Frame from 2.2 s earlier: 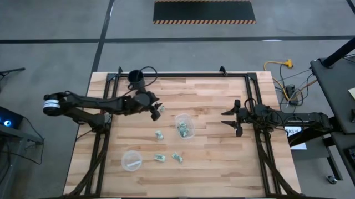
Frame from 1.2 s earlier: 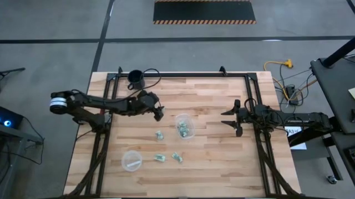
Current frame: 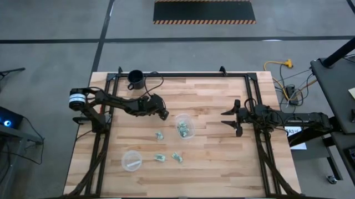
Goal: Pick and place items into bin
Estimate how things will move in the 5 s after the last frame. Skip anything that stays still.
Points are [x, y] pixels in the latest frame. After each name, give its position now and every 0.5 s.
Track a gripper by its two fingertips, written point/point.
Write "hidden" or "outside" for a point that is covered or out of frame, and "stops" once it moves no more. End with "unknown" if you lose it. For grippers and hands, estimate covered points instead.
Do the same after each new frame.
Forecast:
robot's left gripper: [160, 104]/[166, 108] [160, 105]/[166, 109] [162, 104]/[167, 109] [163, 107]/[165, 109] [166, 110]/[166, 110] [173, 111]/[173, 111] [182, 122]/[182, 122] [183, 122]/[183, 122] [183, 118]/[183, 118] stops

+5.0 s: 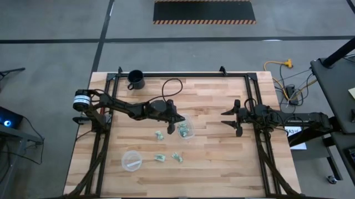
robot's left gripper: [185, 118]/[185, 118] [185, 118]/[185, 119] [185, 117]/[185, 120] [185, 118]/[185, 124] [185, 118]/[185, 126] [188, 131]/[185, 140] [186, 140]/[181, 148] [184, 145]/[179, 154] [183, 152]/[178, 160] [183, 153]/[178, 161] [183, 155]/[179, 162]

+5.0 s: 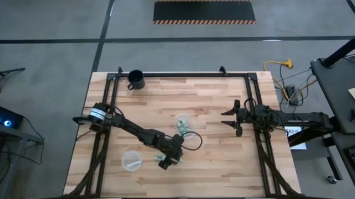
green wrapped candy: [177, 158] [177, 158] [177, 158] hidden hidden [185, 132] [185, 129] [186, 128] [185, 127] [185, 126] [185, 124]
robot's left gripper: [183, 155]/[179, 162] [182, 156]/[179, 161] [180, 159]/[180, 159] [185, 153]/[185, 153] [188, 139]/[188, 139] [186, 130]/[186, 130] [185, 127]/[185, 127] [187, 127]/[187, 127] [189, 126]/[189, 126] [185, 124]/[185, 124] [185, 122]/[185, 122]

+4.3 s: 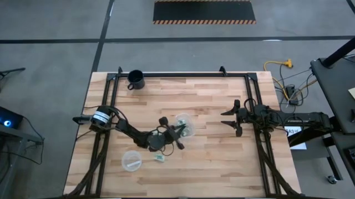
robot's left gripper: [186, 124]/[186, 124] [184, 123]/[184, 123] [185, 120]/[185, 120] [185, 119]/[185, 119] [186, 120]/[186, 120] [185, 119]/[188, 122] [184, 117]/[189, 124] [184, 117]/[189, 125] [182, 122]/[186, 130] [170, 130]/[173, 138] [164, 132]/[167, 140]

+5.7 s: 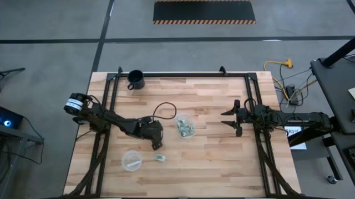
green wrapped candy: hidden hidden hidden hidden hidden [177, 127] [180, 125] [183, 125] [186, 124] stops
robot's left gripper: [160, 130]/[163, 137] [159, 130]/[162, 137] [161, 134]/[161, 134] [169, 132]/[169, 132] [176, 131]/[176, 131] [176, 126]/[176, 126] [180, 122]/[180, 122] [185, 119]/[185, 119] [188, 121]/[188, 121] stops

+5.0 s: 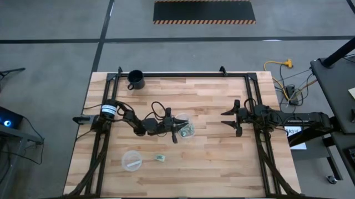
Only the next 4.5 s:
robot's left gripper: [188, 121]/[188, 122] [188, 121]/[188, 122] [187, 118]/[189, 125] [187, 117]/[189, 126] [189, 123]/[190, 132] [181, 142]/[178, 150] [175, 145]/[173, 154] [173, 150]/[170, 159] [169, 152]/[167, 161] [164, 152]/[164, 161]

